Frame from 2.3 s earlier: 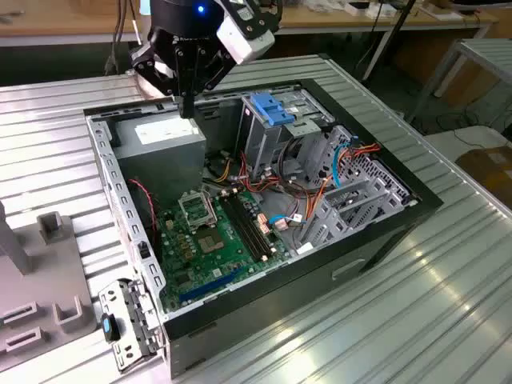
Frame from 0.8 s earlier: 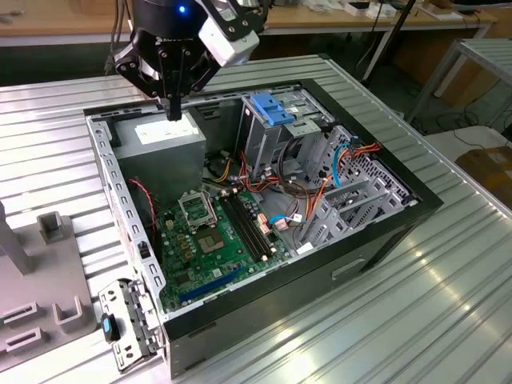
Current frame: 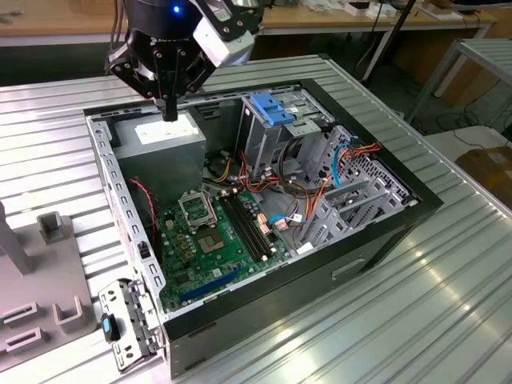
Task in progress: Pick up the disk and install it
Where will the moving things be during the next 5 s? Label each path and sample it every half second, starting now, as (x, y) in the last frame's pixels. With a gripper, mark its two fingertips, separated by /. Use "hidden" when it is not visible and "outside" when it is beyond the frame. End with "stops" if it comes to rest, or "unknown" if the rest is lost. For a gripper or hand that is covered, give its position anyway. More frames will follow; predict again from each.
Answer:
gripper: (171, 118)/(171, 118) (169, 118)/(169, 119) (168, 119)/(167, 119) (165, 119)/(165, 119) (164, 120)/(163, 120) (161, 120)/(161, 120) (159, 120)/(159, 120) (158, 121)/(157, 121) (156, 121)/(156, 121) (155, 121)/(154, 121) (151, 122)/(151, 122)

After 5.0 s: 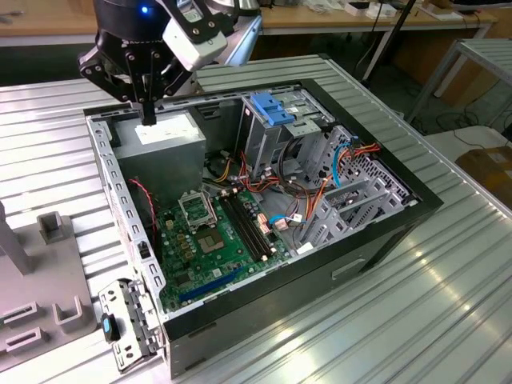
gripper: (151, 122)/(151, 122) (145, 123)/(145, 123) (142, 124)/(141, 124) (138, 124)/(137, 125) (133, 125)/(132, 125) (128, 126)/(127, 126) (123, 127)/(122, 127) (116, 129)/(115, 129) (111, 130)/(111, 130) (108, 130)/(107, 130) (102, 131)/(102, 131)

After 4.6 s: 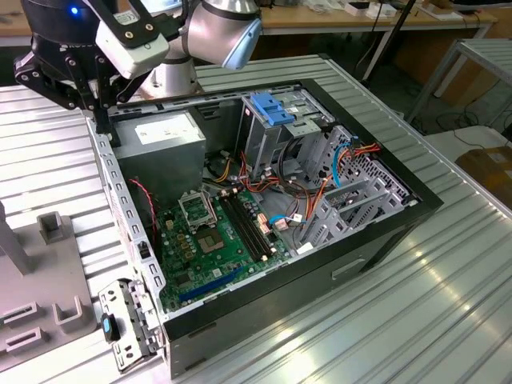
gripper: (106, 130)/(106, 130) (101, 131)/(101, 131) (98, 132)/(97, 132) (94, 133)/(93, 133) (89, 134)/(89, 134) (85, 134)/(85, 135) (80, 135)/(80, 135) (75, 136)/(74, 136) (71, 137)/(70, 137) (65, 138)/(65, 138) (62, 139)/(61, 139)

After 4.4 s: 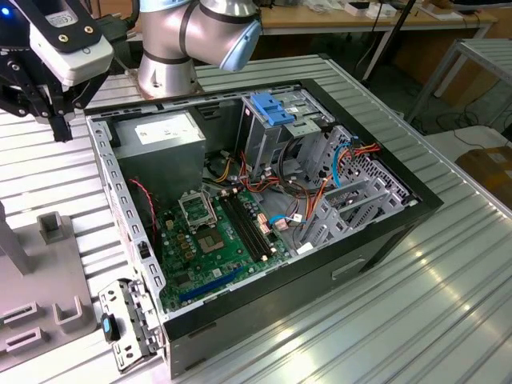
gripper: (66, 138)/(66, 138) (62, 139)/(62, 139) (58, 140)/(58, 140) (54, 140)/(53, 140) (50, 141)/(50, 141) (46, 142)/(46, 142) (40, 143)/(40, 143) (35, 144)/(34, 144) (28, 145)/(27, 145) (20, 147)/(20, 147) (15, 148)/(14, 148)

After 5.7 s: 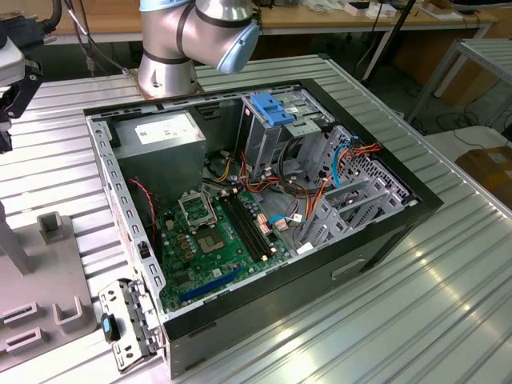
gripper: (6, 150)/(6, 150) outside outside outside outside outside outside outside outside outside outside

